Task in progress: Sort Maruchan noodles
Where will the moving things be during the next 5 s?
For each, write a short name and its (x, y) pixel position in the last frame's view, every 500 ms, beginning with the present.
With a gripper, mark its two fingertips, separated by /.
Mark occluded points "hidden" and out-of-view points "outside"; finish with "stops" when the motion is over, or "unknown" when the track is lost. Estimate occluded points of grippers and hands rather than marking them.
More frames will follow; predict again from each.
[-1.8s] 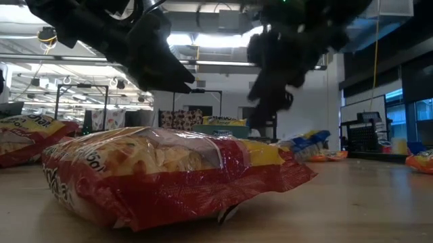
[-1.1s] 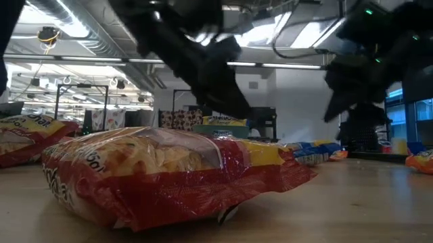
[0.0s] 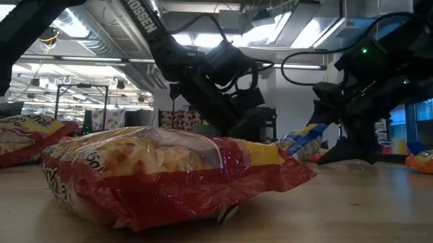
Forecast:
blue and yellow ramen packet: (300, 144) (304, 148) (308, 150) (304, 146) (301, 145) (283, 127) (260, 100) (233, 86) (231, 93) (235, 99) (234, 101)
robot's left gripper: (256, 167)/(265, 170) (256, 168)/(264, 171) (258, 167)/(267, 169) (260, 164)/(269, 167) (251, 136)/(256, 136) (210, 96)/(211, 88) (167, 85)/(157, 73) (163, 90)/(152, 79) stops
robot's right gripper: (299, 140)/(316, 164) (293, 126)/(307, 152) (291, 138)/(308, 163) (286, 143)/(294, 154) (285, 142)/(289, 149) (269, 123)/(272, 130) (247, 79)/(249, 82) (221, 74)/(222, 73) (227, 98)/(227, 98) (230, 101)/(230, 101) (230, 101)/(229, 101)

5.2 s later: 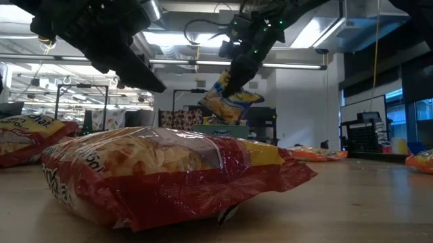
blue and yellow ramen packet: (231, 99) (232, 118) (231, 125) (231, 124) (230, 124) (230, 124) (230, 124) (230, 124) (227, 124) (220, 124) (218, 124)
robot's left gripper: (164, 89)/(153, 78) (167, 88)/(158, 78) (168, 88)/(160, 79) (168, 88)/(160, 79) (168, 88)/(161, 79) (169, 88)/(162, 81) (169, 88)/(162, 81) (169, 88)/(162, 81) (169, 88)/(163, 80) (170, 86)/(164, 78) (171, 85)/(165, 76)
robot's right gripper: (223, 96)/(223, 97) (227, 123)/(226, 122) (222, 134)/(221, 134) (222, 122)/(222, 123) (252, 102)/(250, 103) (245, 99)/(244, 100) (230, 134)/(230, 134) (212, 137)/(212, 137) (207, 135)/(207, 135) (197, 133)/(197, 133) (195, 115)/(195, 115)

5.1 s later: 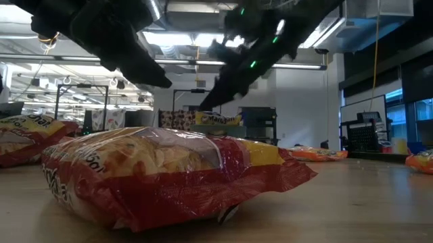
red roast beef ramen packet: hidden hidden hidden hidden hidden hidden (233, 150) (233, 151) hidden hidden (237, 134)
robot's left gripper: (171, 84)/(165, 75) (184, 70)/(181, 58) (211, 101)/(216, 87) (208, 136)/(222, 125) (214, 155)/(227, 141) (217, 148)/(226, 126) (227, 143)/(240, 131) (226, 167)/(238, 146) (230, 160)/(234, 150) (234, 156)/(235, 153) (237, 128)/(238, 126)
robot's right gripper: (200, 110)/(200, 110) (242, 89)/(242, 89) (255, 105)/(255, 105) (266, 132)/(266, 132) (269, 156)/(269, 156) (272, 172)/(272, 172) (268, 173)/(268, 173) (266, 171)/(266, 171) (255, 160)/(255, 160) (256, 139)/(252, 143) (293, 112)/(286, 119)

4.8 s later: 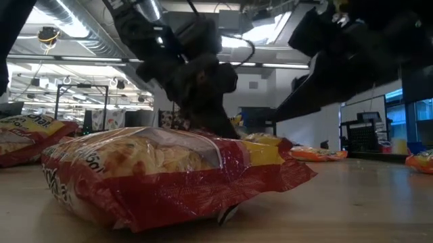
red roast beef ramen packet: (238, 148) (234, 114) (231, 80) (227, 66) (226, 65) (225, 65) (226, 63) (210, 67) (203, 67) (197, 64) (164, 48)
robot's left gripper: (236, 144)/(237, 142) (239, 95)/(240, 93) (242, 54)/(242, 52) (239, 49)/(239, 47) (241, 39)/(242, 37) (241, 39)/(243, 36) (239, 37)/(241, 29) (215, 43)/(214, 27) (200, 73)/(198, 60) (201, 71)/(200, 66) (185, 50)/(185, 49)
robot's right gripper: (277, 115)/(271, 121) (296, 120)/(293, 126) (256, 79)/(257, 94) (242, 70)/(240, 86) (226, 60)/(231, 75) (228, 69)/(230, 74) (229, 71)/(230, 75) (213, 84)/(216, 86) (201, 74)/(203, 77) (200, 73)/(204, 78) (231, 67)/(231, 74)

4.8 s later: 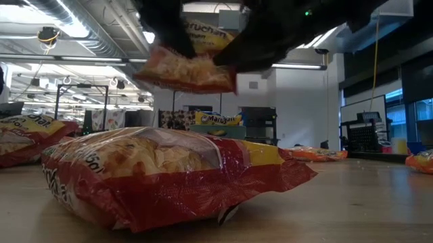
red roast beef ramen packet: (189, 57) (126, 34) (54, 16) (2, 16) (0, 45) (0, 79) (0, 85) stops
robot's left gripper: (194, 59)/(194, 57) (156, 40)/(155, 39) (48, 13)/(44, 10) outside outside outside outside outside outside (58, 26)/(40, 3) (113, 106)/(108, 97)
robot's right gripper: (214, 62)/(217, 71) (246, 92)/(246, 95) (245, 106)/(248, 109) (237, 98)/(241, 103) (234, 94)/(239, 100) (234, 94)/(239, 100) (234, 93)/(239, 100) (234, 92)/(238, 99) (236, 93)/(238, 101) (242, 86)/(239, 101) (242, 109)/(233, 121)

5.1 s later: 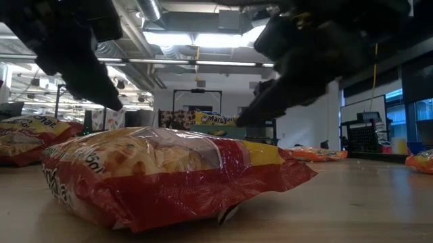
red roast beef ramen packet: (169, 175) (169, 173) (172, 172) (184, 177) (183, 181) (173, 179) (165, 174) (163, 169) (169, 169) (175, 168) (166, 161)
robot's left gripper: (120, 108)/(115, 97) (142, 155)/(136, 143) (115, 161)/(107, 140) (172, 117)/(176, 98) (178, 166)/(188, 143) (172, 170)/(181, 139) (169, 173)/(184, 140) (178, 186)/(199, 128) (188, 172)/(199, 136) (194, 164)/(200, 138) (199, 108)/(196, 80)
robot's right gripper: (252, 113)/(239, 124) (329, 126)/(284, 141) (276, 170)/(270, 160) (327, 27)/(289, 75) outside/(296, 117) (322, 185)/(268, 165) (313, 202)/(268, 174) (285, 199)/(255, 174) (283, 196)/(255, 172) (286, 102)/(259, 112) (294, 49)/(269, 69)

